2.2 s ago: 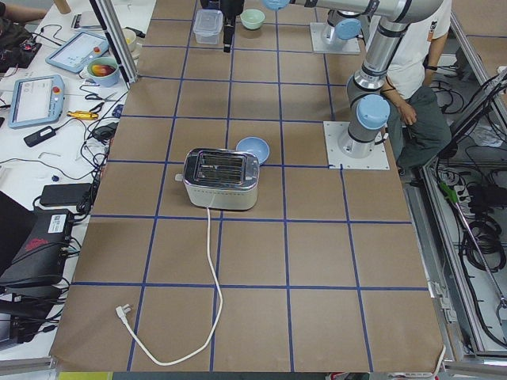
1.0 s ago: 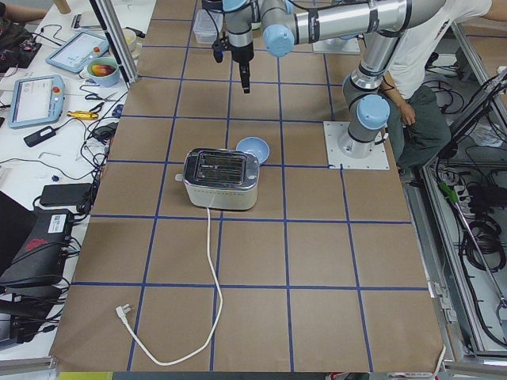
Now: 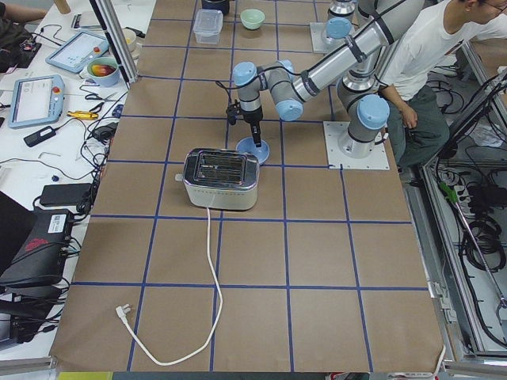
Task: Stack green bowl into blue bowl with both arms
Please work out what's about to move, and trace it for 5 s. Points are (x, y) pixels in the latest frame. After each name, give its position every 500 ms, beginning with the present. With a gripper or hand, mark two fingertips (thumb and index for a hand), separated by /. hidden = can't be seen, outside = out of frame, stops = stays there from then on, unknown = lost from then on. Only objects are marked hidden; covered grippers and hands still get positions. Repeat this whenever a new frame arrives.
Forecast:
blue bowl: (253, 150) (248, 134) (243, 117) (239, 100) (239, 77) stops
green bowl: (252, 19) (252, 19) (252, 19) (252, 19) hidden hidden hidden hidden hidden (235, 56) (236, 61)
black robot gripper: (258, 147)/(257, 141) (252, 129)/(251, 123) (245, 110)/(245, 106) (239, 91)/(239, 88) (238, 67)/(239, 64) (233, 67)/(235, 63) (227, 66)/(230, 62) (226, 64)/(230, 58) (229, 61)/(234, 52) (231, 59)/(238, 48) (231, 58)/(239, 53)
human hand: (417, 121)/(414, 127) (418, 124)/(414, 130) (419, 127)/(415, 133) (420, 129)/(416, 135) (428, 127)/(422, 134) outside outside outside outside outside outside

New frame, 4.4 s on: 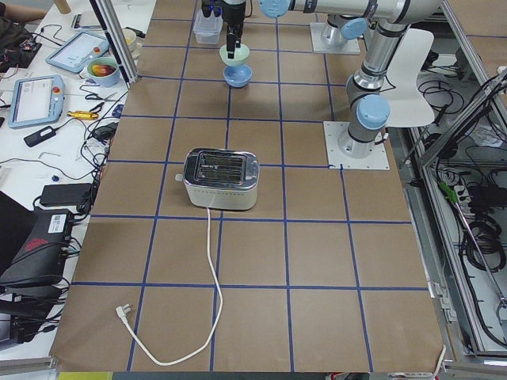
green bowl: (234, 55) (236, 60) (237, 65) (237, 67) (237, 70) stops

